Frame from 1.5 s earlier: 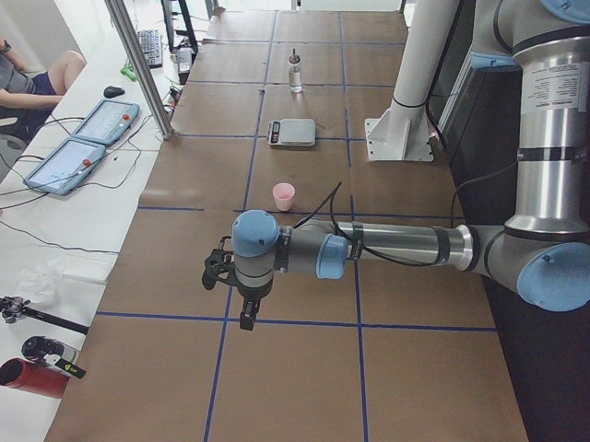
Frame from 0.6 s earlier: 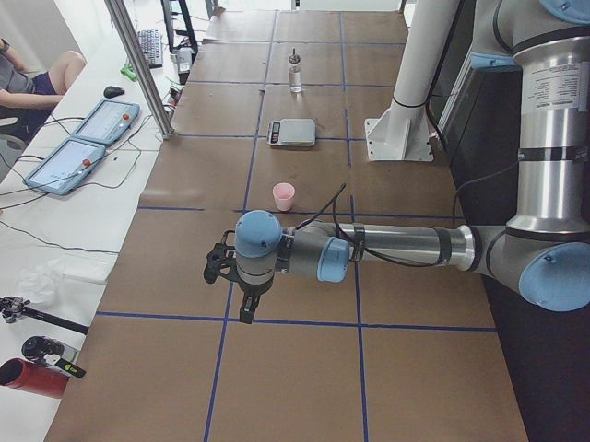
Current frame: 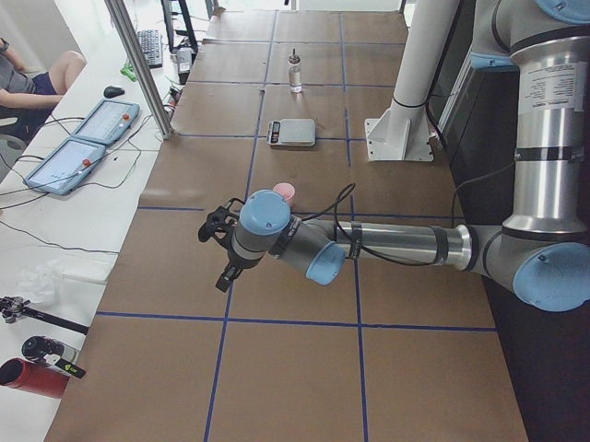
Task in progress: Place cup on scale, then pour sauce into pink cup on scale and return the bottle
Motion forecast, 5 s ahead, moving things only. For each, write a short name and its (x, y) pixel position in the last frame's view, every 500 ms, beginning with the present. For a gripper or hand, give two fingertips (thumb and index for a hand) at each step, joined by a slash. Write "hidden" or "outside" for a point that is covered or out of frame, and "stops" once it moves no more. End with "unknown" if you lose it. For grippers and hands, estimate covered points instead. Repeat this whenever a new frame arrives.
pink cup: (284, 196) (284, 196) (284, 196) (284, 196) (284, 196) (284, 197) (283, 194) (280, 189) (276, 183) (272, 164) (267, 130)
human hand on the left: (3, 41)/(0, 37) (3, 41)/(0, 37) (3, 41)/(0, 37) (4, 38)/(3, 33) (8, 32)/(10, 27) (15, 27)/(18, 22) (19, 25)/(23, 19) (17, 24)/(22, 18) (16, 23)/(22, 18) (12, 26)/(18, 20) (7, 31)/(11, 26)
robot's left gripper: (227, 286)/(246, 258) (210, 262)/(236, 241) (208, 253)/(233, 231) (229, 224)/(245, 201) (253, 210)/(259, 188) (267, 206)/(269, 192) (275, 205)/(276, 192) (279, 204)/(280, 197) (278, 196)/(278, 196) (265, 166)/(265, 165) (268, 132)/(268, 132)
robot's right gripper: (287, 7)/outside (281, 5)/outside (276, 6)/outside stops

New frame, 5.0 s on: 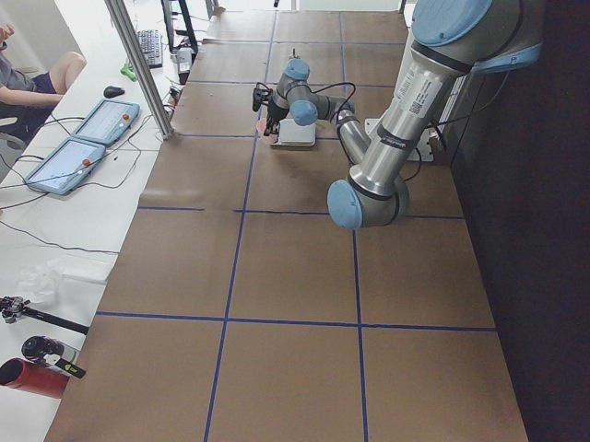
pink cup: (266, 130) (274, 125) (281, 121) (287, 117) (287, 119) (288, 120) hidden hidden hidden (288, 121) (288, 121)
human hand on the left: (7, 31)/(11, 26) (9, 34)/(13, 28) (11, 36)/(16, 30) (13, 38)/(17, 31) (12, 37)/(16, 30) (11, 37)/(15, 30) (11, 37)/(15, 30) (10, 36)/(14, 29) (9, 35)/(13, 27) (9, 34)/(14, 26) (16, 38)/(24, 32)
robot's left gripper: (267, 133)/(267, 133) (279, 123)/(279, 122) (285, 120)/(285, 120) (289, 123)/(289, 122) (290, 123)/(290, 118) (291, 121)/(295, 105) (261, 141)/(271, 125) (211, 195)/(231, 180) (203, 283)/(223, 256) (222, 311)/(236, 279) (230, 313)/(243, 280)
robot's right gripper: (276, 9)/(272, 1) (275, 9)/(271, 0) (275, 9)/(271, 0) (275, 9)/(272, 0) (275, 9)/(271, 0) (275, 8)/(271, 1) (274, 14)/(273, 7) (278, 19)/(277, 14) (285, 25)/(285, 21) (298, 38)/(297, 31) (310, 55)/(309, 46)

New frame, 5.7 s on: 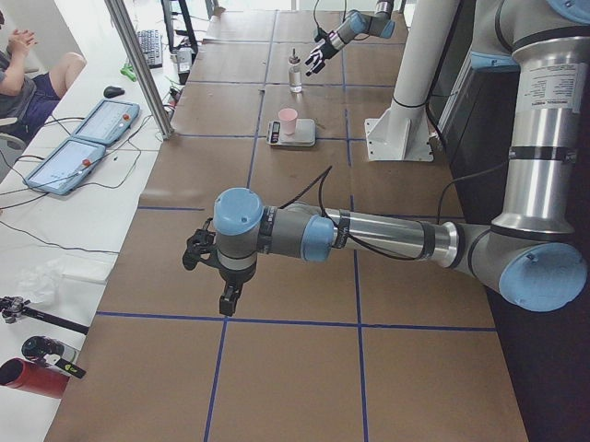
human hand on the left: (15, 34)/(27, 30) (12, 34)/(23, 29) (9, 33)/(20, 28) (7, 33)/(18, 27) (6, 33)/(16, 27) (6, 33)/(15, 27) (7, 34)/(16, 27) (8, 34)/(17, 27) (8, 33)/(17, 27) (9, 32)/(18, 26) (11, 28)/(22, 25)
human hand on the right: (26, 39)/(36, 41) (24, 38)/(33, 39) (21, 37)/(31, 38) (20, 36)/(29, 38) (19, 36)/(27, 37) (18, 35)/(25, 37) (18, 35)/(27, 36) (19, 35)/(28, 35) (19, 35)/(27, 36) (26, 42)/(35, 44) (42, 58)/(53, 62)
robot's left gripper: (231, 309)/(244, 277) (231, 309)/(244, 276) (231, 309)/(244, 277) (231, 309)/(244, 277) (231, 309)/(244, 277) (231, 309)/(244, 277) (231, 309)/(244, 277) (231, 309)/(244, 277) (235, 313)/(247, 280) (253, 328)/(262, 294) (255, 329)/(264, 295)
robot's right gripper: (306, 78)/(306, 68) (301, 88)/(301, 78) (299, 87)/(298, 75) (297, 84)/(296, 73) (294, 81)/(294, 70) (292, 80)/(292, 68) (290, 79)/(291, 70) (289, 77)/(289, 69) (287, 71)/(286, 63) stops

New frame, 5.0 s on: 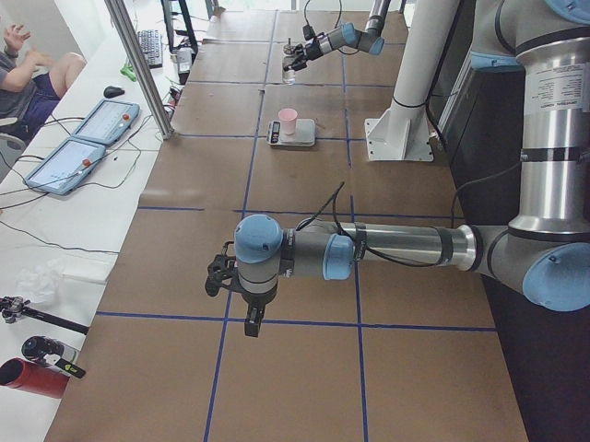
clear glass sauce bottle: (289, 64) (287, 68) (285, 73) (283, 77) stops
human hand on the left: (11, 29)/(22, 25) (8, 24)/(16, 20) (4, 20)/(11, 16) (2, 18)/(6, 13) (2, 24)/(3, 19) (2, 31)/(1, 25) (2, 32)/(0, 26) (2, 31)/(0, 25) (2, 34)/(0, 28) (3, 37)/(0, 33) (4, 38)/(0, 33)
human hand on the right: (41, 57)/(53, 62) (48, 68)/(58, 72) (55, 80)/(63, 83) (59, 90)/(66, 93) (55, 97)/(62, 99) (52, 103)/(58, 105) (50, 105)/(57, 107) (50, 106)/(56, 108) (49, 106)/(56, 108) (49, 107)/(55, 109) outside
robot's right gripper: (285, 71)/(283, 62) (283, 77)/(281, 65) (281, 84)/(278, 70) (279, 86)/(275, 72) (277, 90)/(273, 77) (276, 91)/(272, 79) (275, 86)/(272, 76) stops

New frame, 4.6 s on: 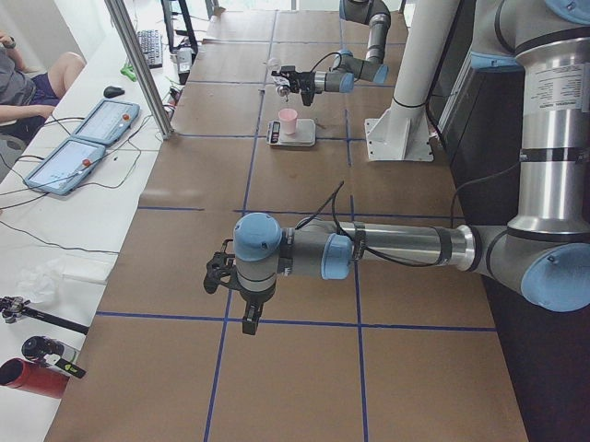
clear glass sauce bottle: (279, 79) (280, 81) (281, 82) (282, 82) (285, 81) (287, 79) (290, 77) (291, 74) stops
robot's right gripper: (276, 85)/(273, 76) (276, 86)/(273, 76) (277, 90)/(274, 78) (279, 97)/(276, 83) (281, 94)/(278, 81) (282, 86)/(280, 77) (286, 84)/(284, 75) (290, 80)/(288, 72) stops

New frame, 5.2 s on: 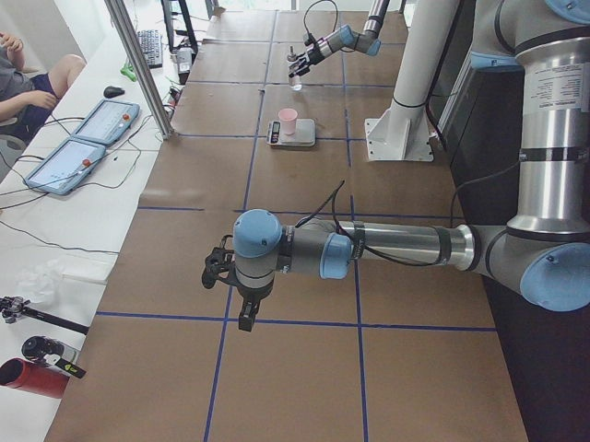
human hand on the right: (50, 96)/(56, 104) (49, 102)/(55, 108) (47, 108)/(54, 112) stops
robot's right gripper: (290, 77)/(289, 70) (290, 77)/(289, 70) (290, 77)/(289, 70) (290, 77)/(289, 69) (291, 77)/(290, 67) (292, 79)/(291, 68) (296, 81)/(294, 70) (298, 82)/(296, 71) (303, 82)/(301, 71) (310, 80)/(307, 69) (313, 71)/(309, 61)

